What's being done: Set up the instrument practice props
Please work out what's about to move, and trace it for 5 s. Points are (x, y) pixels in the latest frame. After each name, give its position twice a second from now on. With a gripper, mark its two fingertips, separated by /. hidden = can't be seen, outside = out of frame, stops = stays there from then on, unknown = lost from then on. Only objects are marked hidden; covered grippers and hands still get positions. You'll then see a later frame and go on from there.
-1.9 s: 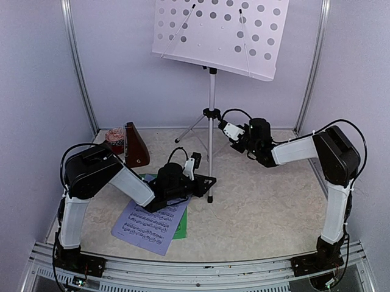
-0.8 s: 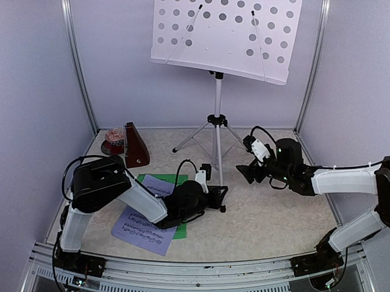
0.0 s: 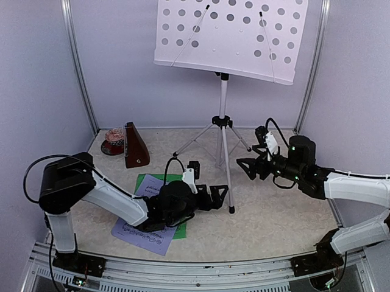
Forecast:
lavender sheet music: (153, 215) (153, 215) (153, 215) (153, 215) (153, 215) (151, 209) (148, 190) (145, 170) (149, 155) (166, 154) (180, 145)
robot's left gripper: (206, 187)/(227, 188) (139, 180)/(156, 175) (123, 199)/(136, 192) (125, 206)/(134, 201) (132, 209)/(138, 207) (133, 206)/(133, 206) (130, 191)/(130, 191) (128, 169)/(128, 169) (121, 161)/(121, 161) (124, 166)/(124, 166) (133, 160)/(133, 160)
robot's right gripper: (237, 161)/(252, 148) (210, 172)/(222, 163) (173, 200)/(182, 191) (167, 217)/(174, 210) (167, 218)/(173, 212) (167, 218)/(173, 212) (171, 216)/(180, 204) (182, 200)/(193, 185) (198, 188)/(204, 168) (195, 178)/(195, 160) (192, 164)/(192, 159)

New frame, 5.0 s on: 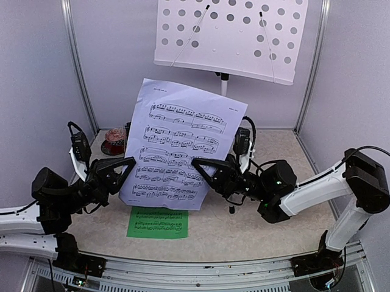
lavender sheet music: (181, 144) (203, 105) (245, 57) (266, 35) (266, 28) (262, 28) (258, 29) (254, 29) (250, 28) (234, 17) (218, 11)
robot's left gripper: (133, 159)/(133, 159) (135, 138)/(140, 142) (146, 78)/(163, 82) (169, 36)/(187, 43) (187, 28)/(201, 36) (191, 31)/(200, 36) (193, 35)/(193, 35) (184, 33)/(185, 33) (178, 31)/(178, 31) (182, 32)/(183, 32) (185, 32)/(186, 32)
robot's right gripper: (193, 161)/(193, 158) (214, 117)/(214, 117) (254, 65)/(254, 65) (277, 37)/(277, 37) (273, 30)/(273, 30) (271, 31)/(271, 31) (265, 34)/(265, 34) (264, 35)/(264, 35) (263, 36)/(263, 36) (249, 24)/(249, 24) (233, 17)/(233, 17)

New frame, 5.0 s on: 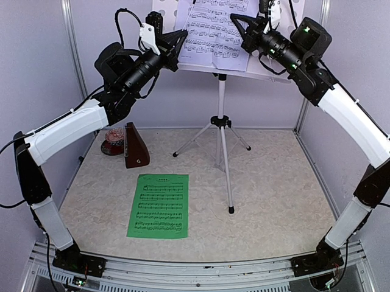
lavender sheet music: (217, 11) (207, 8) (202, 7) (200, 8) (200, 9) (200, 11) (199, 10) (199, 9) (199, 9) (199, 10) (196, 12)
robot's left gripper: (186, 32)/(186, 32) (189, 32)/(189, 32) (189, 32)/(189, 32) (188, 32)/(189, 32) (184, 31)/(192, 34) (159, 29)/(175, 34) (140, 29)/(151, 32) (144, 32)/(156, 36) (138, 16)/(153, 21) (152, 19)/(157, 21) (157, 37)/(157, 37)
robot's right gripper: (233, 16)/(233, 16) (225, 12)/(225, 12) (217, 12)/(217, 12) (214, 13)/(214, 13) (215, 14)/(216, 13) (213, 18)/(222, 13) (211, 28)/(220, 23) (210, 32)/(216, 29) (214, 30)/(215, 30) stops

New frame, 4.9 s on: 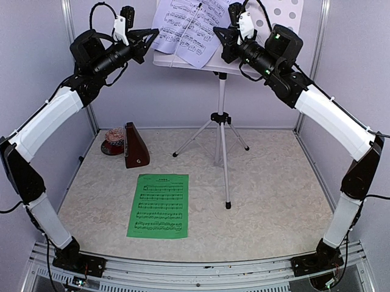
lavender sheet music: (197, 11) (192, 14) stops
robot's left gripper: (157, 31)/(157, 31) (153, 41)/(153, 41) (155, 48)/(155, 48) (146, 50)/(159, 53) (130, 51)/(143, 52) (158, 45)/(166, 46) (155, 48)/(163, 49) (132, 69)/(149, 69) (130, 138)/(146, 138) (127, 174)/(142, 172) (128, 179)/(142, 176)
robot's right gripper: (216, 29)/(216, 29) (215, 27)/(221, 24) (218, 25)/(220, 24) (207, 30)/(223, 21) (212, 31)/(231, 19) (191, 49)/(197, 45) (192, 51)/(196, 48) (193, 64)/(206, 54) (192, 124)/(203, 114) (199, 191)/(207, 192) (192, 223)/(200, 228)

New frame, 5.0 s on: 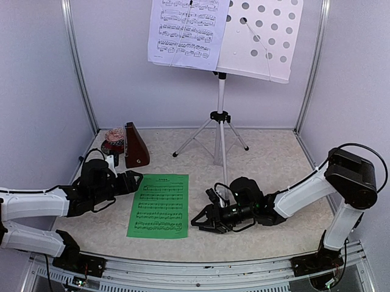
green sheet music: (160, 206) (160, 206) (160, 206) (158, 203) (162, 200) (169, 200) (172, 200) (172, 201) (175, 203) (177, 207) (179, 208)
robot's left gripper: (128, 179)/(142, 176) (126, 175)/(140, 171) (126, 176)/(139, 172) (140, 186)/(155, 188) (150, 204)/(165, 215) (159, 217)/(173, 235) (172, 219)/(177, 228) (177, 221)/(182, 233) (182, 226)/(182, 226) (186, 235)/(186, 235) (187, 240)/(188, 242)
robot's right gripper: (192, 223)/(200, 228) (187, 229)/(193, 234) (181, 224)/(185, 228) (177, 218)/(177, 218) (181, 214)/(181, 214) (182, 210)/(182, 210) (187, 216)/(187, 216) (187, 215)/(187, 215) (187, 213)/(190, 218) (192, 210)/(196, 216) (191, 208)/(192, 210)

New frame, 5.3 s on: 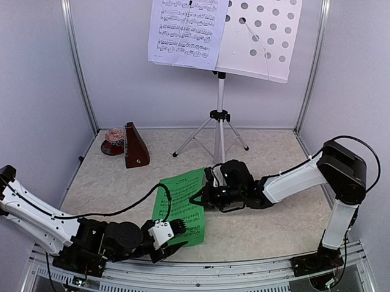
green sheet music: (180, 208) (190, 167) (200, 156) (214, 172) (216, 163) (204, 123) (190, 68) (188, 38) (194, 29) stops
robot's left gripper: (180, 226)/(187, 242) (136, 177)/(150, 191) (157, 170)/(170, 186) (181, 153)/(185, 161) (183, 134)/(187, 142) (182, 107)/(182, 107) (171, 67)/(171, 67) (169, 26)/(169, 26) (176, 21)/(176, 21) stops
robot's right gripper: (191, 200)/(191, 200) (205, 163)/(205, 163) (223, 161)/(223, 161) (236, 150)/(236, 150) (238, 147)/(238, 147) (240, 151)/(238, 139) (261, 82)/(271, 74) (264, 43)/(276, 41) (251, 34)/(262, 32) (252, 34)/(256, 33) (252, 35)/(255, 34)

